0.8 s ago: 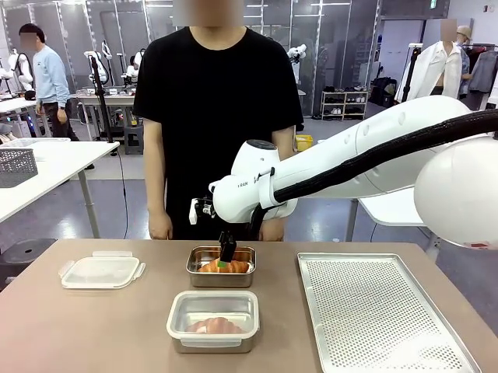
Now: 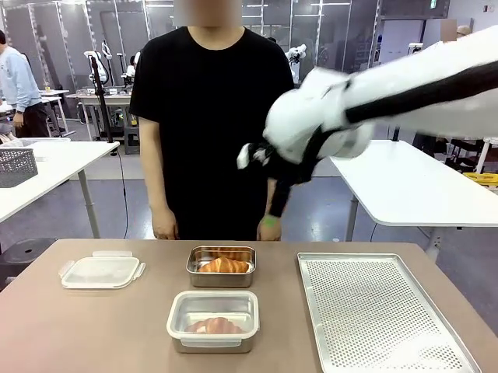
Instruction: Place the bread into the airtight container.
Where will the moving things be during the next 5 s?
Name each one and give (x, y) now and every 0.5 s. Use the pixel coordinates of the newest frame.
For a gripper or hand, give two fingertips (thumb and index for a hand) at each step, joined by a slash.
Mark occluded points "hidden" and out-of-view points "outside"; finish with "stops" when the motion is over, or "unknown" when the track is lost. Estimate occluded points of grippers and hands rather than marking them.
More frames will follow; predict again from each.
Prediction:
clear plastic lid: (102, 271) (102, 271) (113, 262) (167, 224) (224, 198) (227, 230) (223, 254) (223, 259) stops
human hand on the left: (177, 237)/(171, 242) (147, 242)/(139, 250) (136, 235)/(127, 242) (174, 197)/(168, 204) (213, 182)/(208, 191) (201, 225)/(190, 234) (196, 251)/(185, 259) (208, 247)/(210, 266) (213, 243)/(220, 269) (209, 246)/(210, 274) (206, 250)/(201, 279)
human hand on the right: (258, 239)/(263, 245) (260, 239)/(264, 245) (259, 238)/(263, 244) (253, 219)/(255, 228) (254, 203)/(254, 215) (254, 233)/(263, 239) (248, 253)/(258, 258) (237, 248)/(233, 262) (234, 246)/(226, 267) (241, 255)/(238, 277) (247, 263)/(249, 287)
robot's right gripper: (274, 206)/(268, 225) (385, 170)/(376, 190) (489, 48)/(469, 81) outside outside outside stops

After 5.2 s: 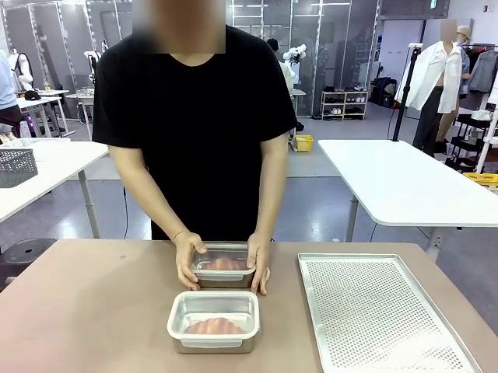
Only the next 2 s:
human hand on the left: (205, 251)/(197, 281) (183, 250)/(181, 269) (176, 245)/(178, 253) (218, 228)/(215, 233) (223, 235)/(218, 240)
human hand on the right: (250, 266)/(254, 291) (281, 244)/(284, 259) (303, 229)/(306, 235) (293, 238)/(298, 243) (296, 237)/(301, 241)

